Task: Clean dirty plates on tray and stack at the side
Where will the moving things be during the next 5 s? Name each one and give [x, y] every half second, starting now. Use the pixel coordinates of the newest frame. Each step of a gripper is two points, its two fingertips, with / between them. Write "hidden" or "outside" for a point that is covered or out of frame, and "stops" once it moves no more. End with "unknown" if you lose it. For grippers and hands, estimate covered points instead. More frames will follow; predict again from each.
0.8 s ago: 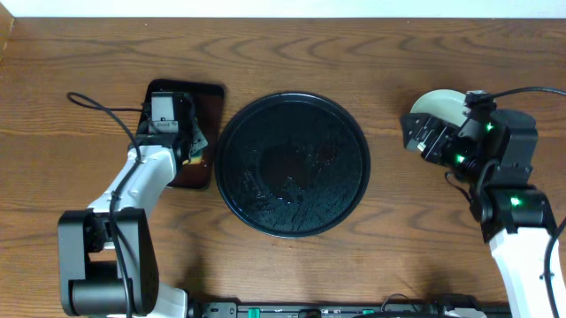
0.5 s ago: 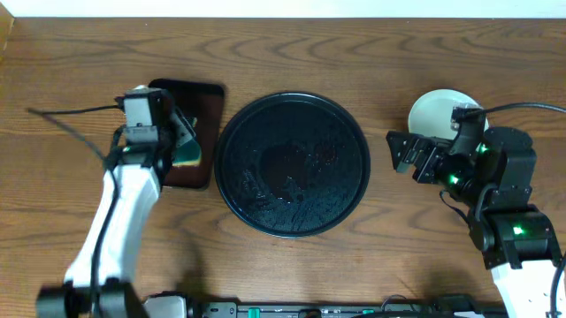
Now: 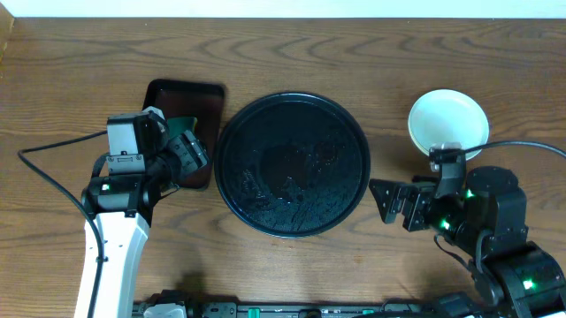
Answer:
robot's left gripper: [180, 145]/[210, 131] [182, 145]/[212, 131] [182, 145]/[212, 131] [182, 145]/[212, 131] [182, 145]/[212, 131] [182, 145]/[212, 131] [182, 145]/[212, 131] [182, 145]/[212, 131] [182, 145]/[212, 131] [177, 149]/[208, 135] [173, 170]/[208, 165]
robot's right gripper: [372, 184]/[413, 181] [376, 205]/[419, 205] [377, 210]/[420, 211] [383, 213]/[425, 212] [381, 196]/[419, 180] [417, 180]/[458, 181] [426, 181]/[475, 181] stops

